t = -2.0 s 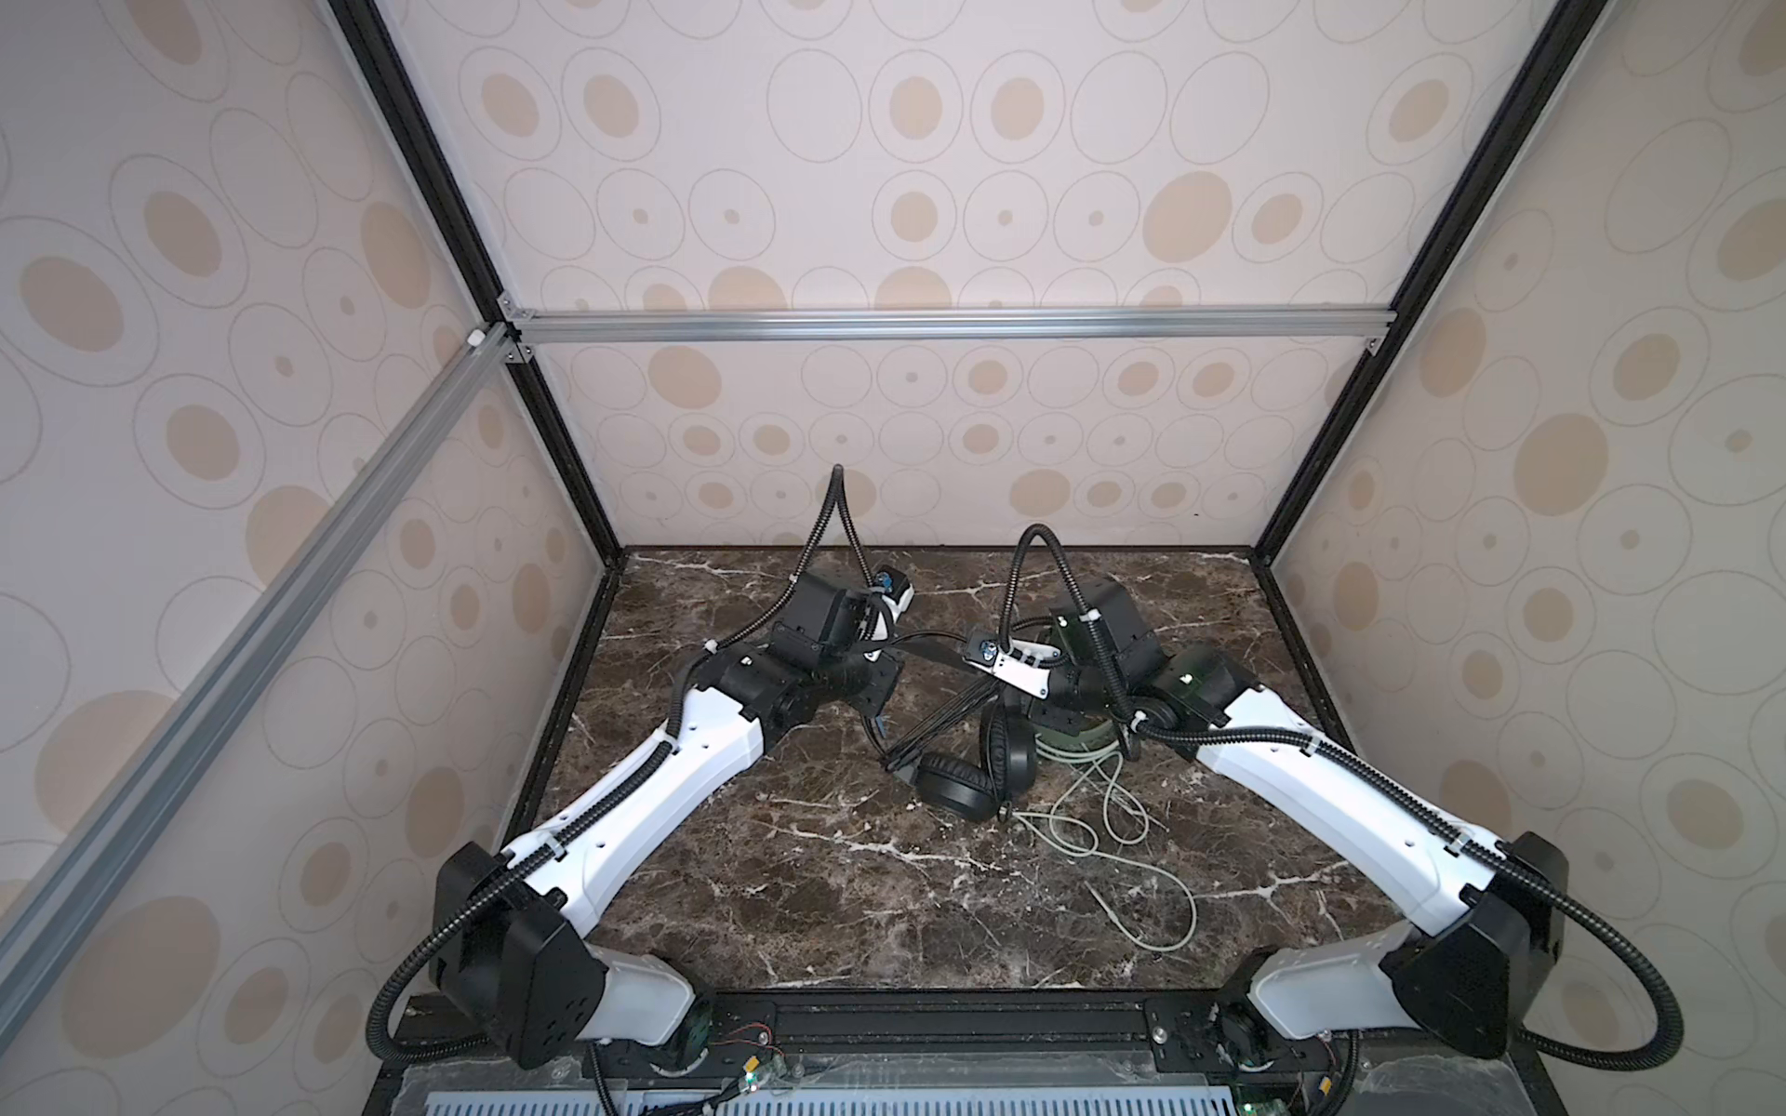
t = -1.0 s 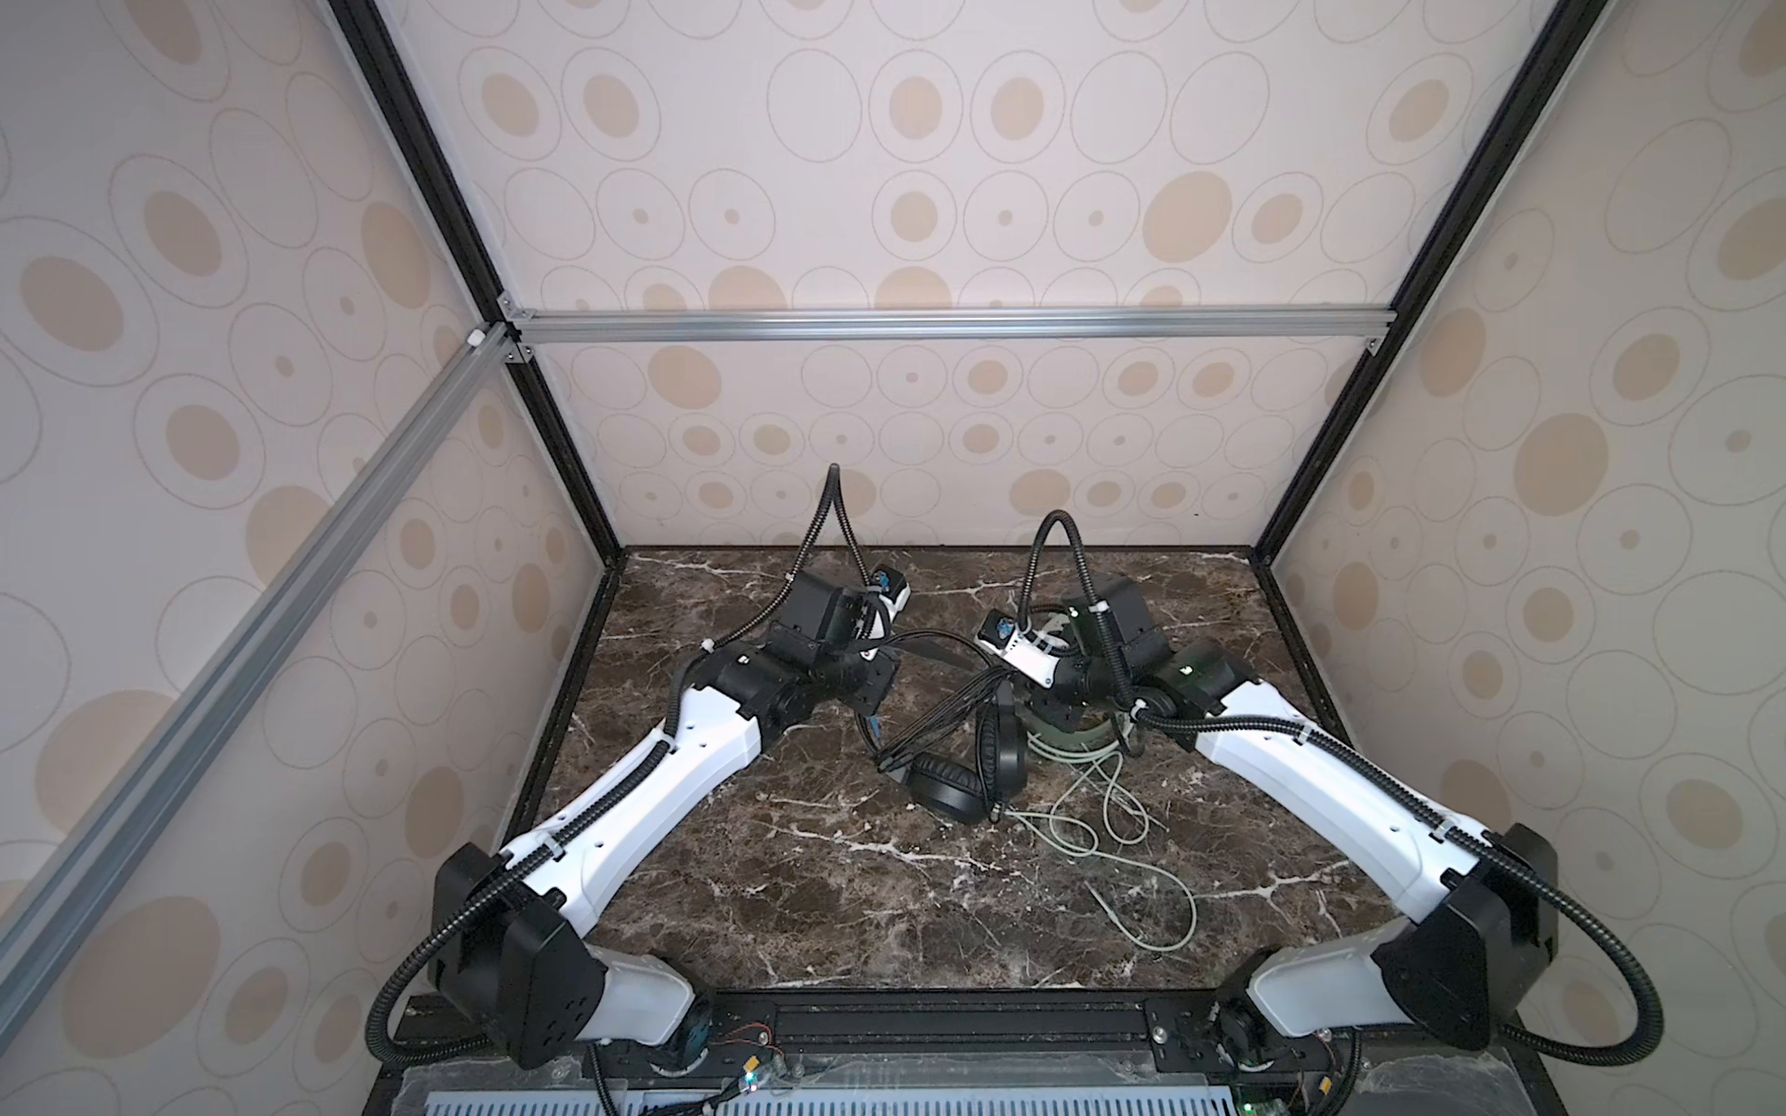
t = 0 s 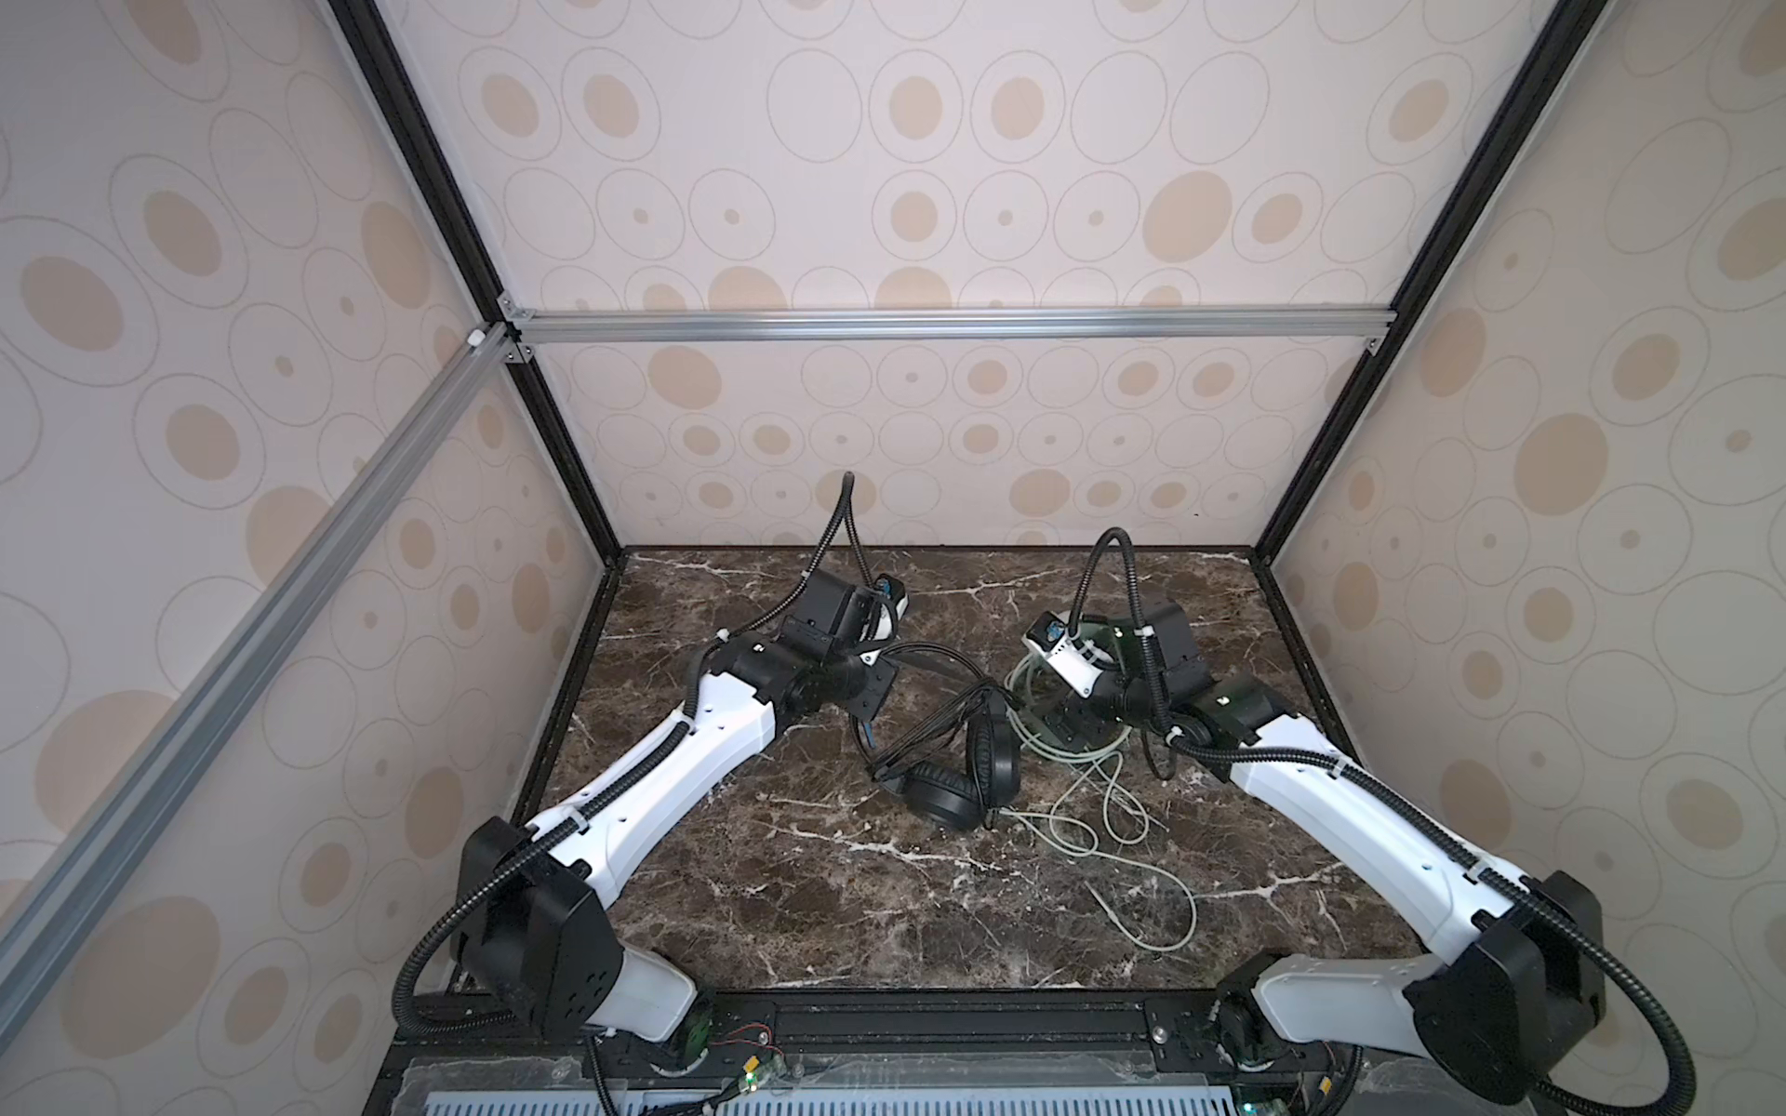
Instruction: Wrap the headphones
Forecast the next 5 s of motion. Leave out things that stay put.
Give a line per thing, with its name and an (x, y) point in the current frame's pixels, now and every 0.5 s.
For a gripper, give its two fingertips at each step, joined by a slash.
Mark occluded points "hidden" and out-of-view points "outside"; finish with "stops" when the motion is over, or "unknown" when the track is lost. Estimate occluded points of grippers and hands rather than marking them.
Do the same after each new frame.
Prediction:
black and blue headphones: (952, 745) (912, 703) (892, 649) stops
mint green wired headphones: (1074, 692) (1074, 692) (1074, 692) (1074, 692) (1074, 692) (1074, 692) (1074, 692) (1077, 692) (1085, 694) (1097, 698) (1109, 702)
robot's left gripper: (877, 672)/(878, 673) (834, 668)/(835, 669) (823, 631)/(824, 631) (820, 640)/(824, 639) (807, 652)/(839, 641) (789, 631)/(838, 615) (987, 683)/(1046, 681) (1035, 735)/(1094, 725) (1030, 747)/(1084, 722) (1041, 748)/(1082, 728) (1052, 731)/(1068, 726)
robot's right gripper: (1035, 708)/(1074, 655) (1055, 684)/(1112, 637) (1055, 680)/(1117, 638) (1042, 687)/(1099, 641) (1037, 679)/(1093, 633) (1039, 673)/(1097, 627) (1107, 634)/(1179, 618) (1131, 662)/(1206, 649) (1123, 675)/(1197, 652) (1124, 683)/(1198, 659) (1132, 688)/(1206, 662)

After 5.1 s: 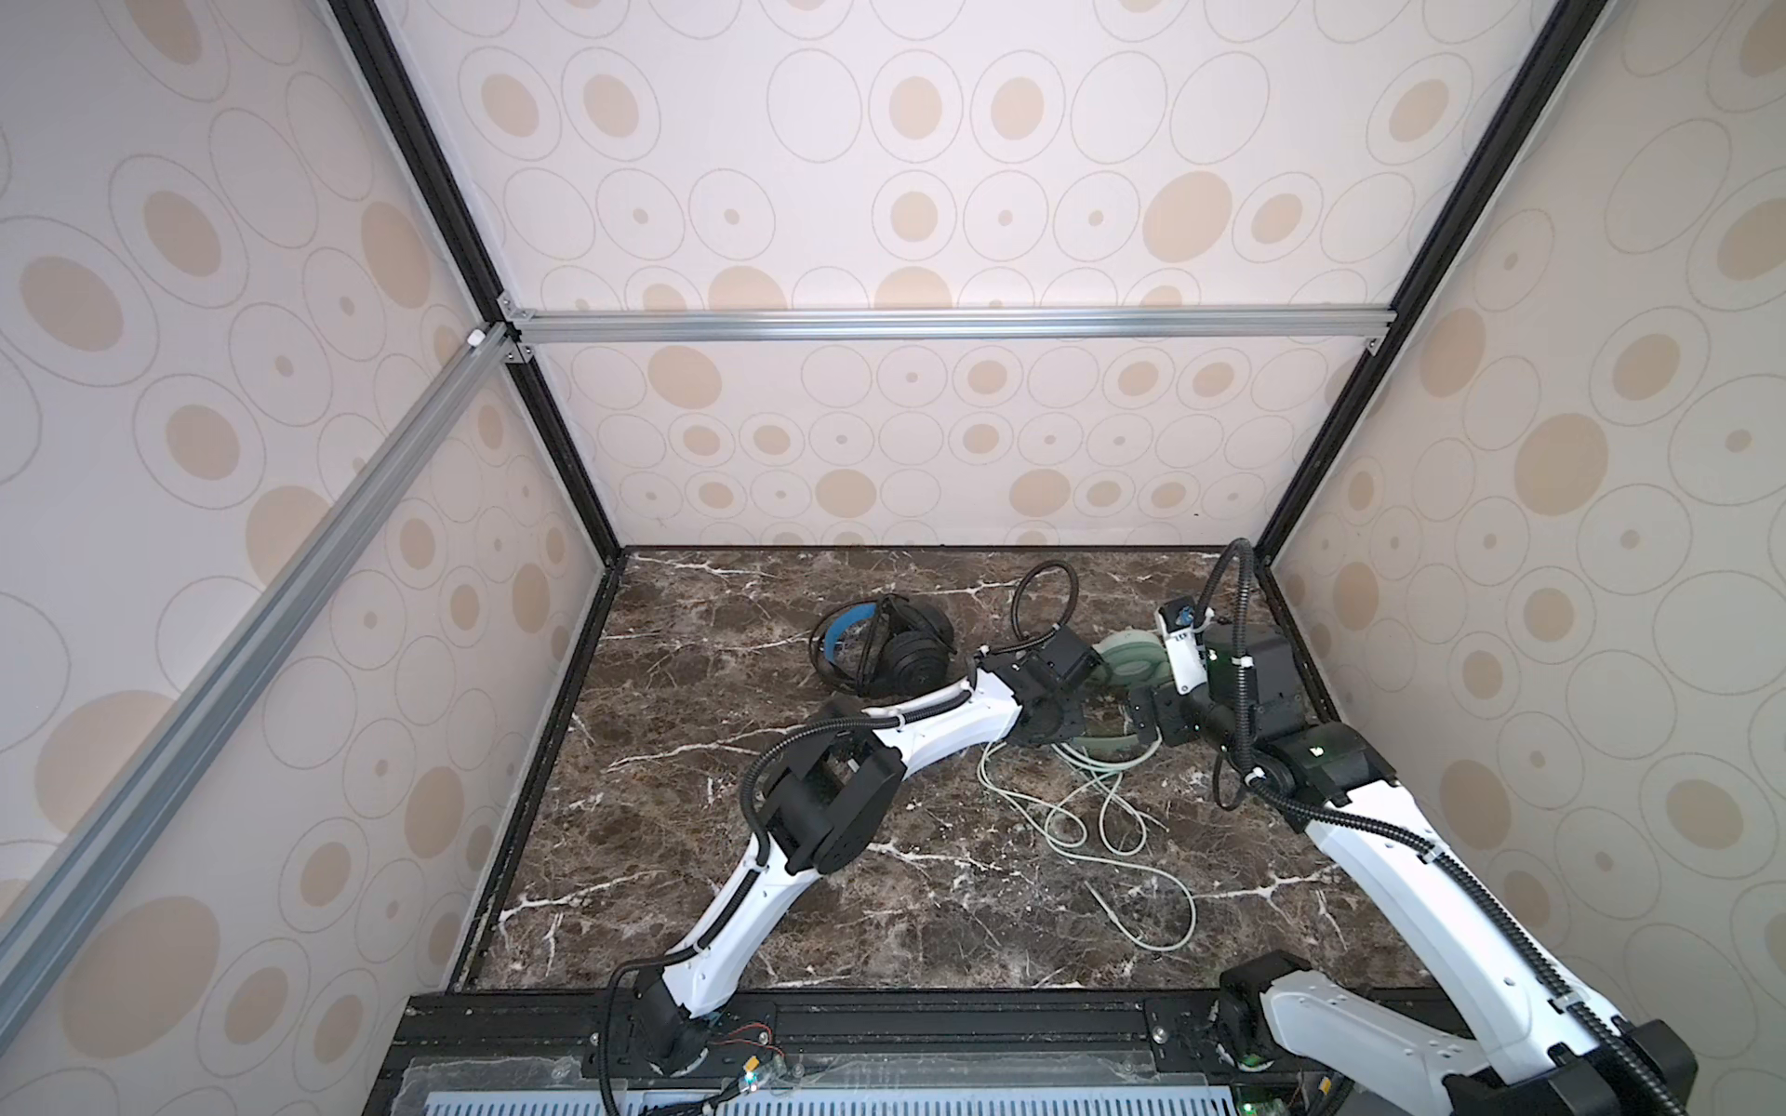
mint green wired headphones: (1111, 703) (1122, 748) (1116, 755) (1108, 754) (1114, 757) (1119, 760) (1114, 741) (1091, 762) (1007, 817) (941, 820) (933, 819)
robot's left gripper: (1054, 726)/(1064, 724) (1041, 723)/(1042, 723) (1031, 718)/(1040, 721) (1018, 729)/(1044, 735) (1029, 737)/(1036, 739) (1031, 738)/(1033, 739) (1046, 691)/(1048, 692) (1026, 685)/(1028, 686) (948, 741)/(950, 742) (846, 788)/(852, 789) (834, 791)/(863, 791)
robot's right gripper: (1133, 687)/(1208, 662) (1137, 682)/(1214, 660) (1126, 681)/(1201, 664) (1132, 669)/(1208, 654) (1133, 677)/(1209, 660) (1137, 682)/(1212, 664) (1139, 666)/(1215, 647) (1117, 634)/(1184, 604) (1105, 634)/(1168, 608) (1093, 627)/(1153, 606) (1093, 625)/(1153, 603)

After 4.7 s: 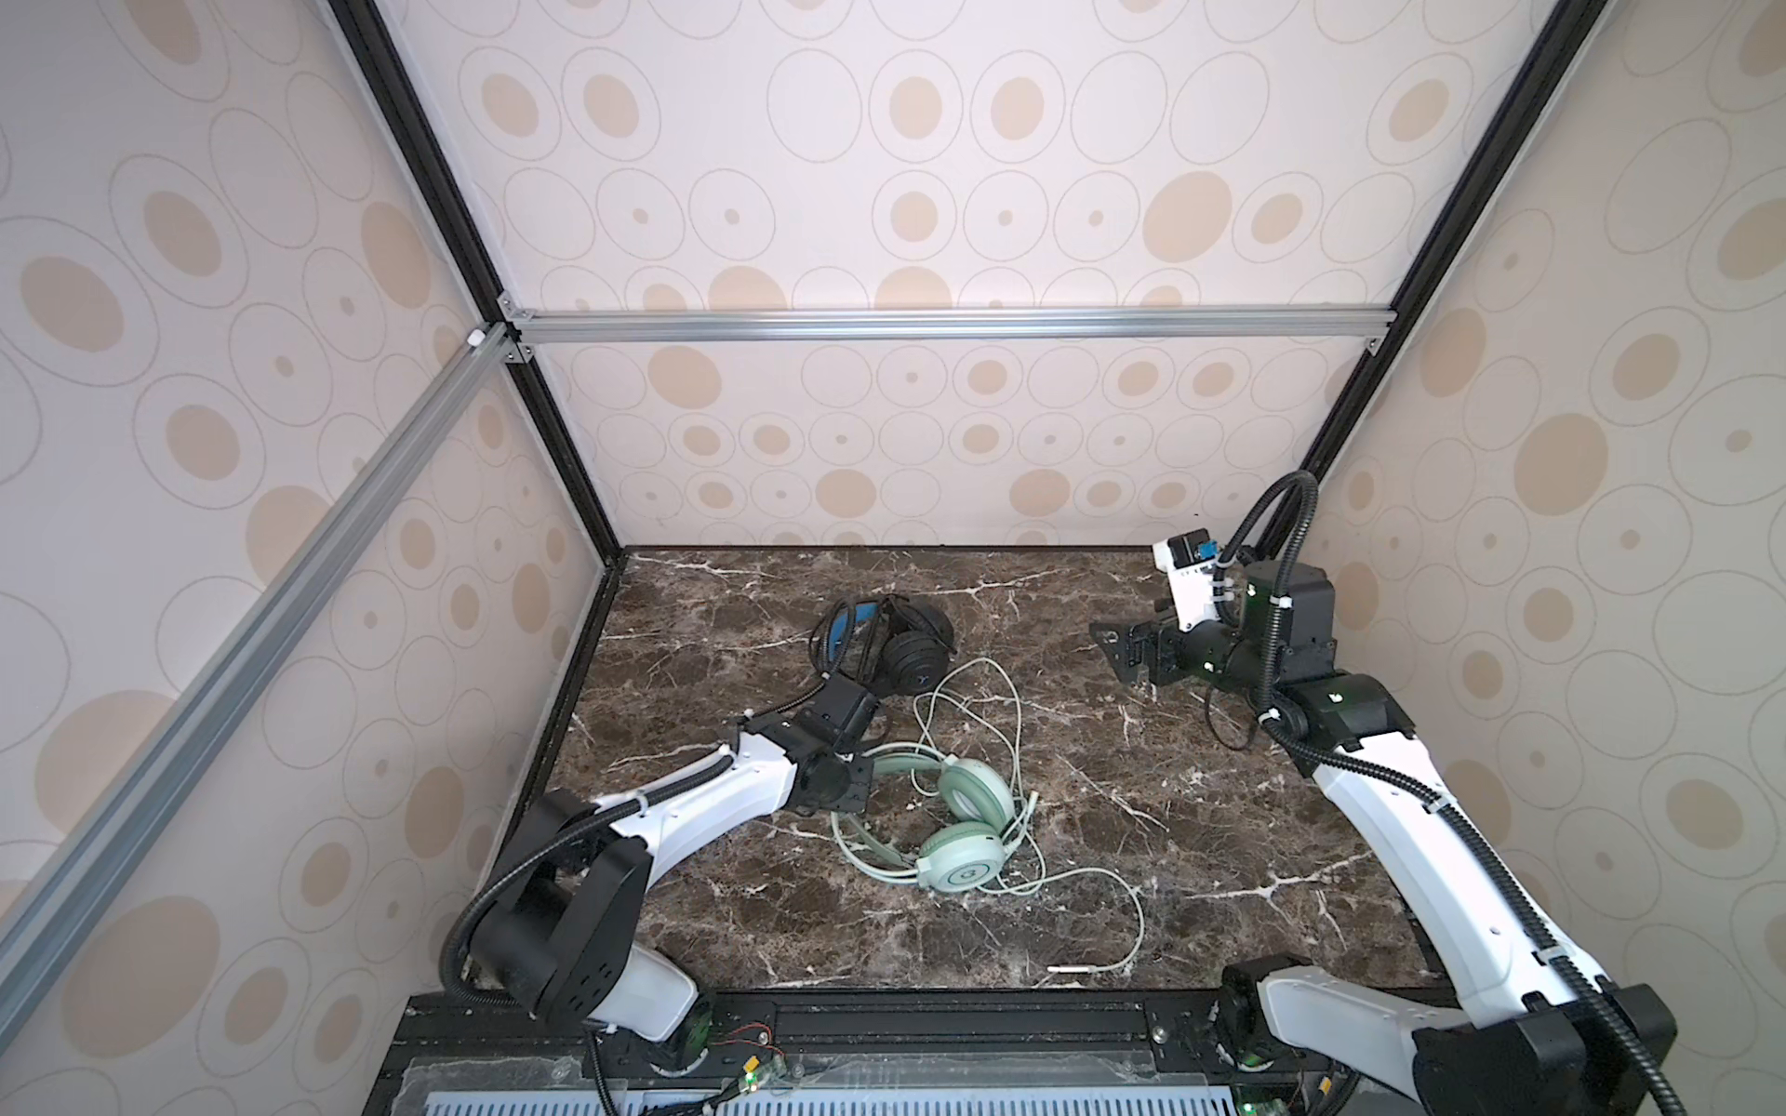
mint green wired headphones: (938, 820) (929, 817) (929, 817) (935, 810) (961, 771) (985, 672) (986, 614) (979, 603) (972, 591) (971, 576) (976, 571)
robot's left gripper: (843, 790)/(851, 790) (827, 794)/(866, 792) (823, 813)/(864, 808) (851, 794)/(854, 794) (861, 752)/(864, 752) (891, 578)/(893, 579) (899, 514)/(902, 515) (888, 513)/(891, 514) (870, 499)/(872, 500) (869, 495)/(872, 496) (868, 478)/(870, 479)
robot's right gripper: (1093, 626)/(1153, 604) (1093, 625)/(1153, 602) (1089, 622)/(1148, 600) (1089, 634)/(1147, 612) (1089, 639)/(1148, 615) (1080, 641)/(1132, 604) (1074, 681)/(1117, 637) (1052, 673)/(1087, 627) (1026, 710)/(1055, 652) (1041, 704)/(1079, 651) (1033, 678)/(1068, 639)

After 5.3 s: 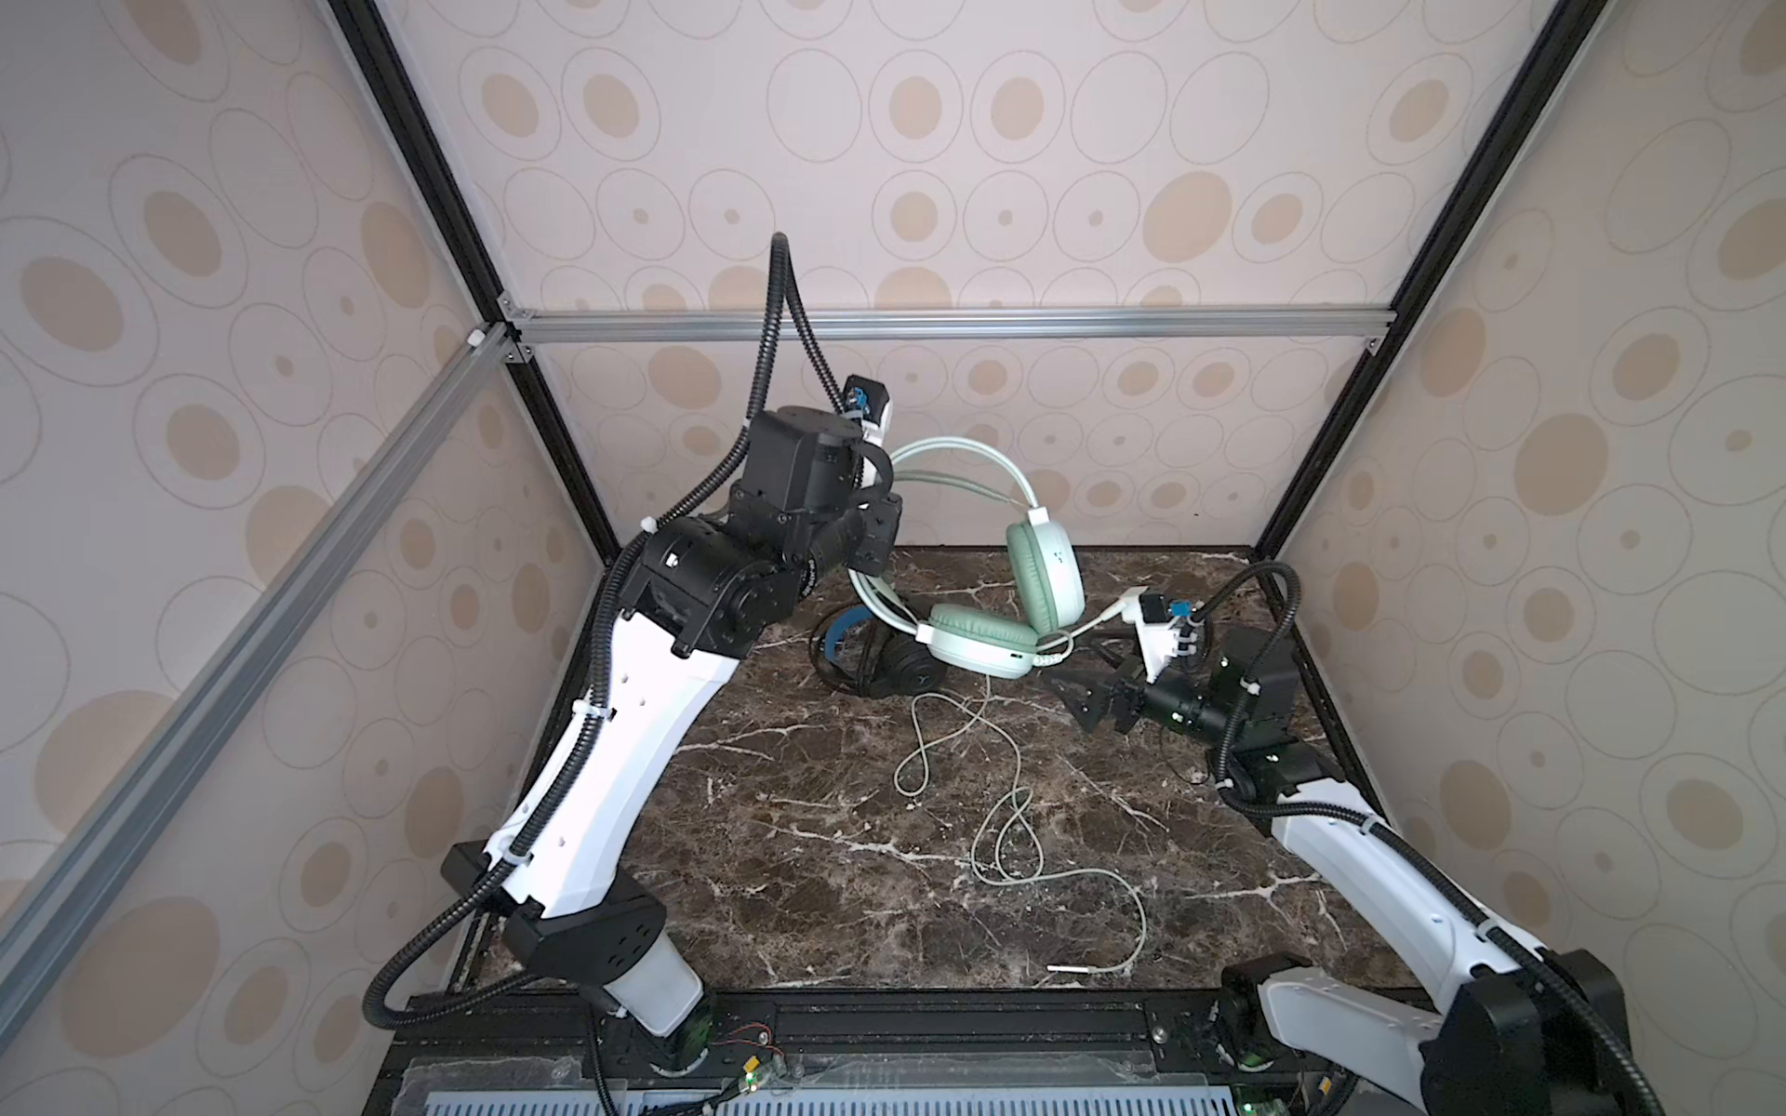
mint green wired headphones: (979, 569) (930, 676) (955, 701) (972, 705) (1009, 706) (1005, 740) (985, 786) (986, 814) (984, 833) stops
robot's left gripper: (865, 496)/(868, 496) (853, 578)/(856, 579) (900, 610)/(902, 612) (921, 609)/(923, 610) (909, 595)/(969, 632) (842, 643)/(911, 657) (791, 668)/(854, 655) (784, 697)/(842, 678) (819, 772)/(883, 756) (855, 833)/(921, 823) (883, 827)/(924, 829)
robot's right gripper: (1045, 672)/(1082, 637) (1088, 614)/(1127, 588) (1007, 643)/(1031, 620) (992, 655)/(1002, 646) (1007, 655)/(1015, 649) (1031, 679)/(1046, 663) (972, 758)/(983, 740) (933, 849)/(959, 797) (900, 816)/(940, 757) (972, 709)/(1026, 673) (997, 700)/(1052, 670)

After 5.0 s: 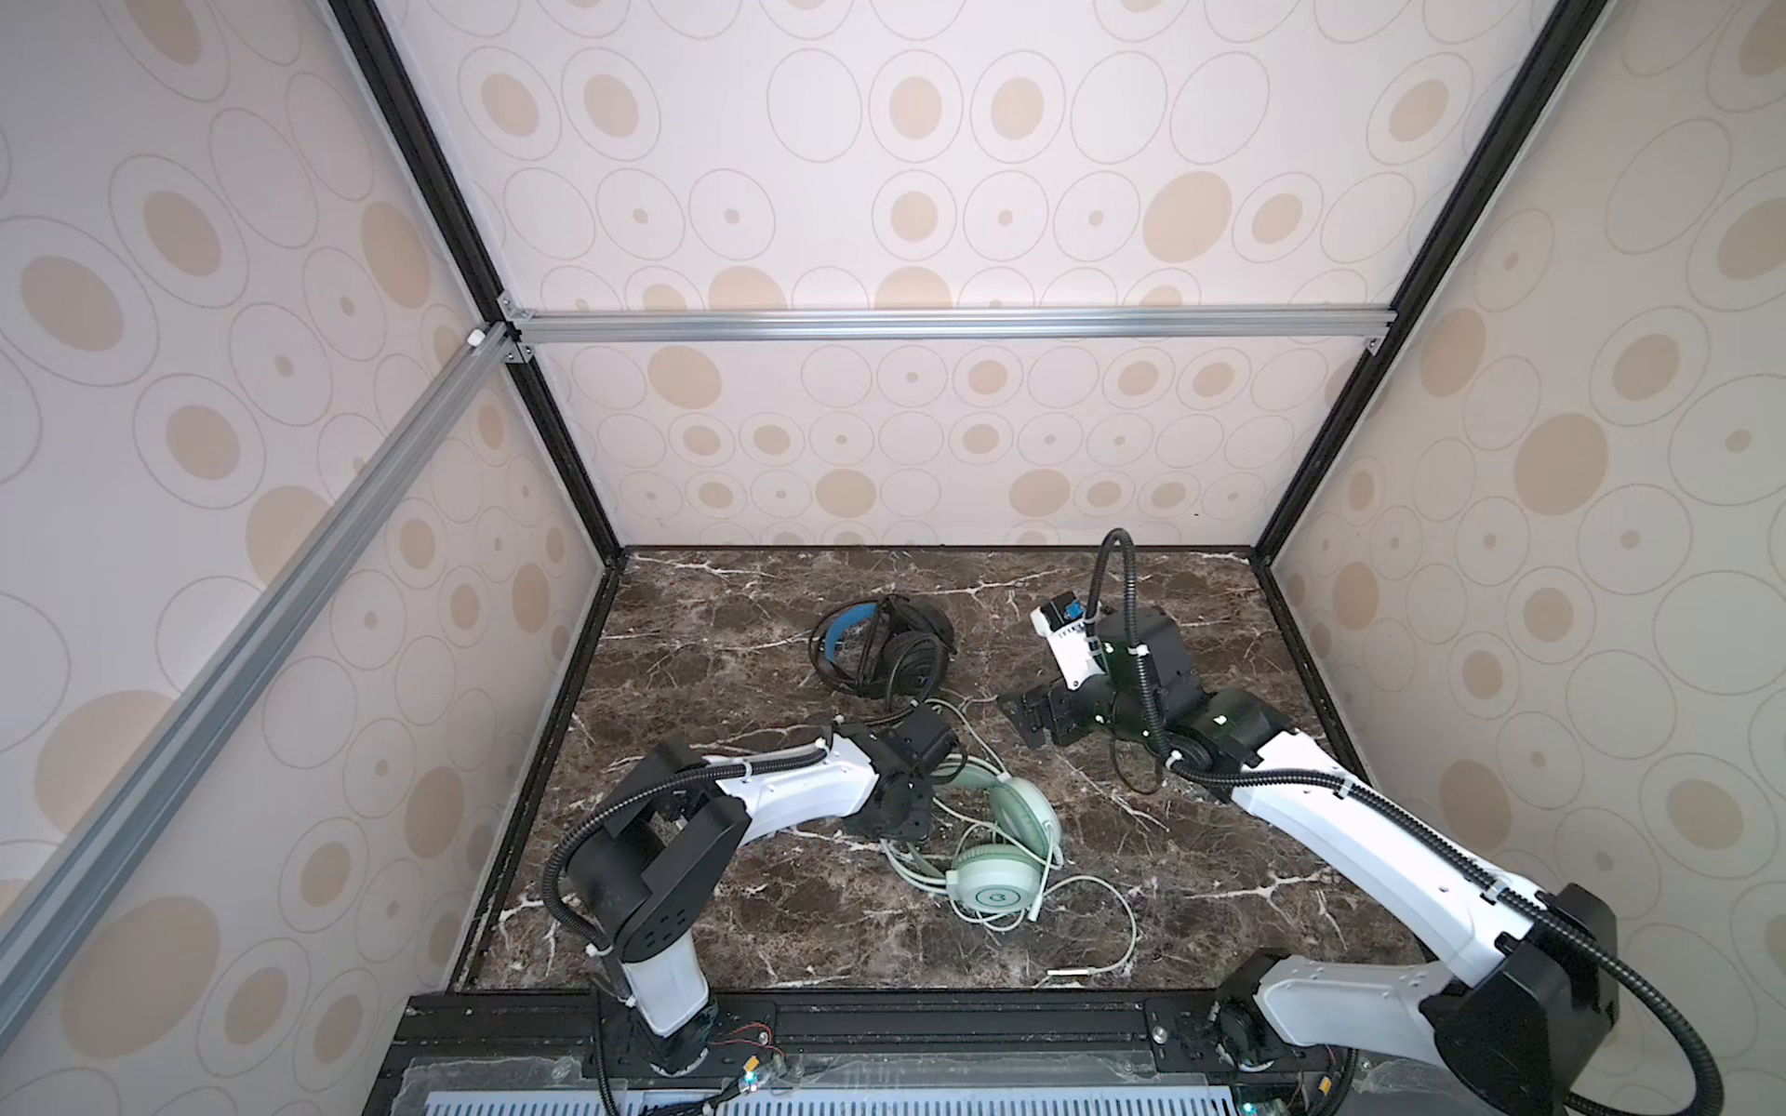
mint green wired headphones: (982, 843) (982, 828) (977, 753) (972, 740) (990, 742) (1004, 740) (1012, 747) (988, 756) (979, 751) (991, 734) (1009, 689)
robot's left gripper: (883, 827)/(922, 828) (893, 811)/(895, 811) (901, 646)/(902, 647) (917, 640)/(918, 641) (934, 642)/(936, 644) (952, 629)/(954, 630) (958, 635)/(960, 636) (917, 666)/(919, 667) (903, 663)/(905, 664) (912, 647)/(913, 648) (908, 616)/(910, 617)
robot's right gripper: (1001, 700)/(1055, 670) (1022, 692)/(1076, 664) (1021, 635)/(1067, 588) (1006, 619)/(1042, 562) (1043, 625)/(1077, 590) (986, 658)/(1004, 619) (975, 636)/(978, 630) (1053, 529)/(1053, 529) (1090, 519)/(1090, 519) (1113, 540)/(1114, 539) (1129, 551)/(1130, 551)

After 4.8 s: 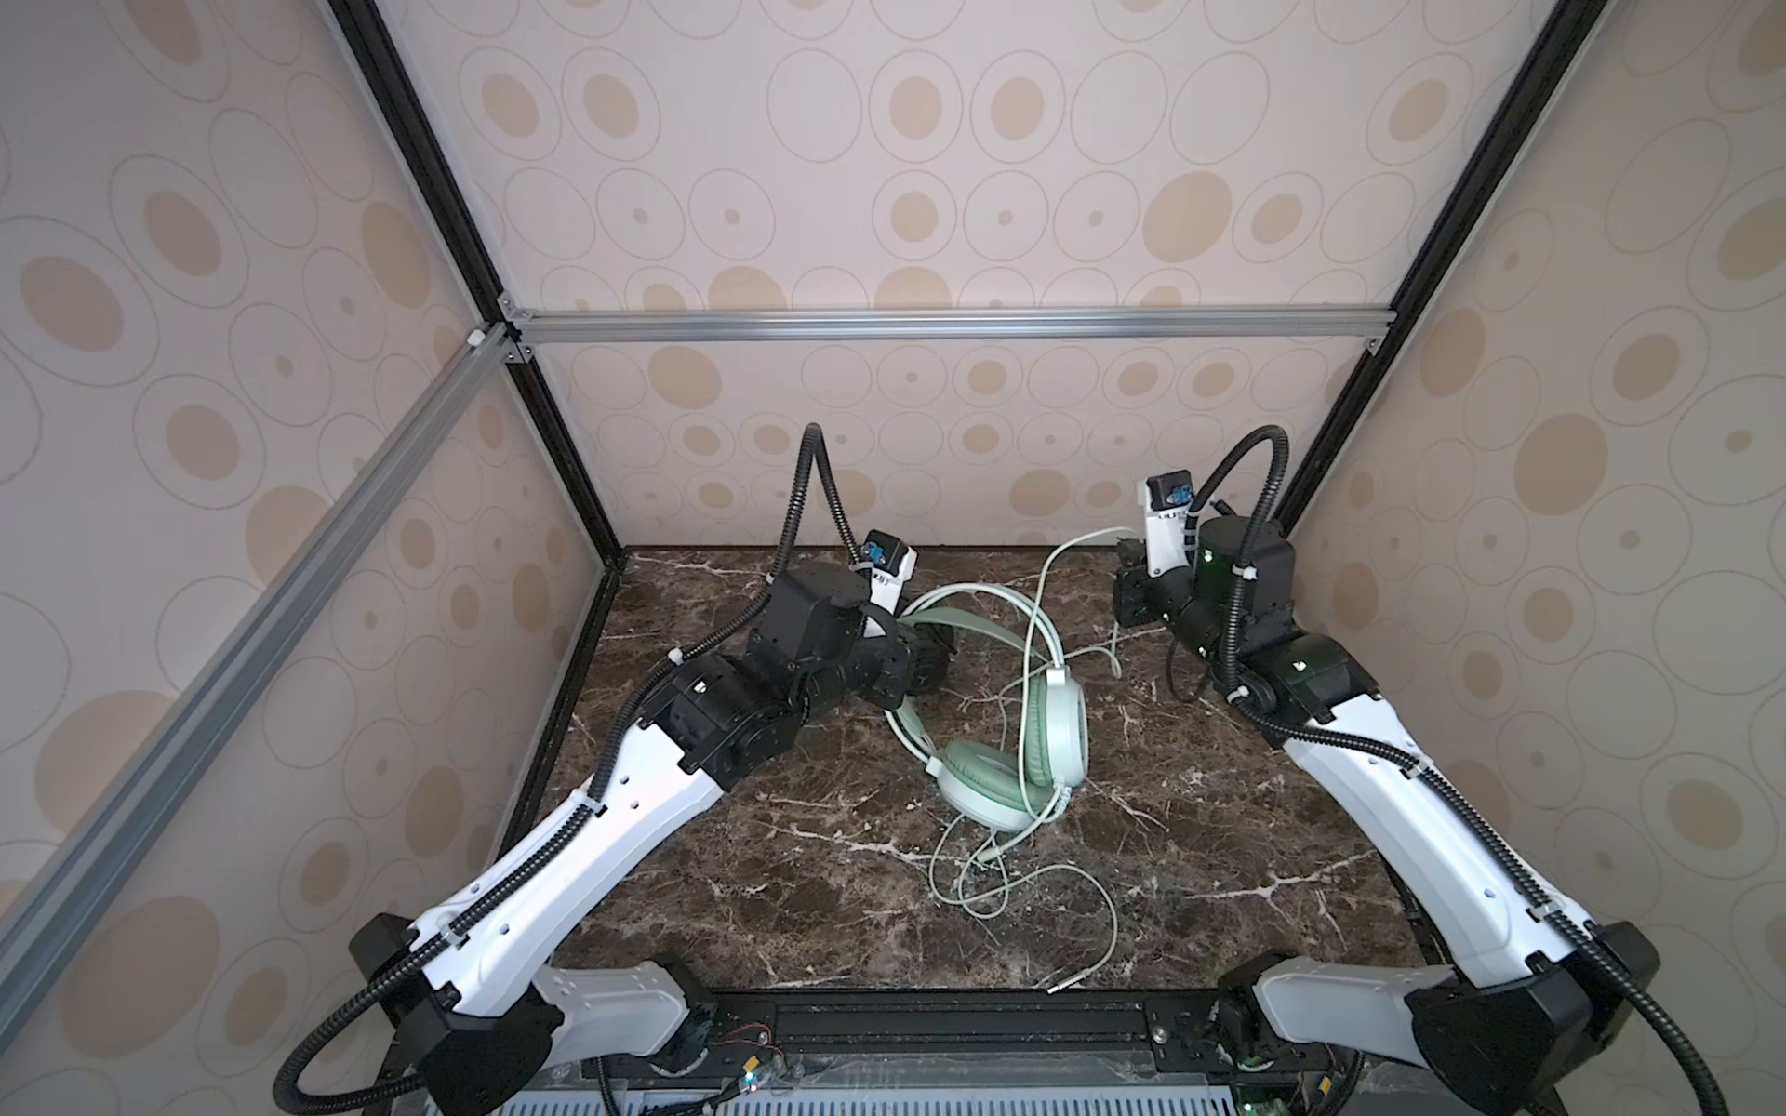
mint green wired headphones: (999, 720) (1020, 653) (1058, 566) (1077, 518) (1060, 470) (1015, 423) (983, 440) (963, 497) (934, 557) (932, 589) (919, 633)
robot's left gripper: (910, 634)/(911, 634) (911, 595)/(913, 595) (940, 519)/(942, 519) (954, 481)/(956, 481) (935, 451)/(937, 450) (886, 428)/(888, 427) (851, 438)/(852, 437) (845, 499)/(847, 498) (829, 529)/(831, 529) (832, 541)/(834, 541) (828, 570)/(830, 571)
robot's right gripper: (1121, 545)/(1122, 544) (1122, 554)/(1122, 553) (1068, 550)/(1080, 548) (1004, 542)/(1028, 535) (984, 574)/(994, 572) (979, 606)/(979, 606) (974, 649)/(974, 649) (952, 628)/(952, 628) (966, 598)/(966, 598) (974, 575)/(974, 574) (991, 564)/(993, 559)

